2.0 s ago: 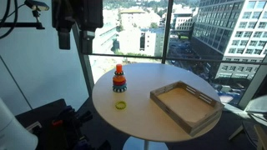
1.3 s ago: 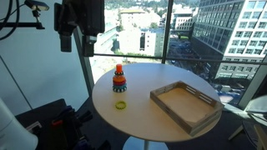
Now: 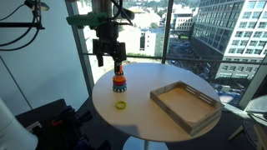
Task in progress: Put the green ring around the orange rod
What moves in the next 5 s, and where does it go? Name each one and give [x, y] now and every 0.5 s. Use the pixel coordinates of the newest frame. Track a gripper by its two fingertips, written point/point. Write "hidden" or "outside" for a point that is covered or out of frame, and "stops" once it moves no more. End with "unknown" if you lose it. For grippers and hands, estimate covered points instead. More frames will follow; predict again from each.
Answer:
gripper: [116, 73]/[101, 67] [122, 79]/[109, 74] [122, 86]/[110, 80] [121, 88]/[110, 82] [121, 96]/[110, 89] [123, 99]/[114, 93] [126, 102]/[117, 96] [126, 106]/[118, 99] [127, 107]/[118, 100] stops

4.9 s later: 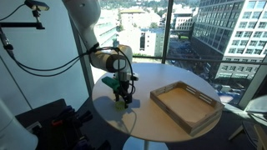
green ring: [121, 105] [121, 105] [122, 102] [122, 97] [119, 86] [117, 76] [114, 66] [116, 63] [119, 62] [120, 64] [120, 66]
gripper: [126, 108]/[118, 102] [125, 108]/[119, 103] [126, 107]/[120, 102] [127, 100]/[120, 96] [128, 90]/[121, 86] [123, 77]/[115, 75] [119, 67]/[111, 66] [120, 63]/[113, 62] [123, 63]/[116, 62] [124, 66]/[117, 63] [123, 67]/[116, 65]

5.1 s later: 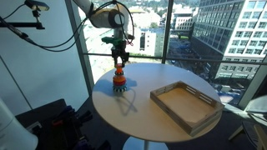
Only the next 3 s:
green ring: [120, 66] [119, 71] stops
gripper: [123, 67]/[116, 65] [122, 67]/[114, 64] [121, 67]/[112, 64] [120, 66]/[111, 63] [115, 65]/[107, 62] [110, 58]/[102, 55] [109, 58]/[101, 55]

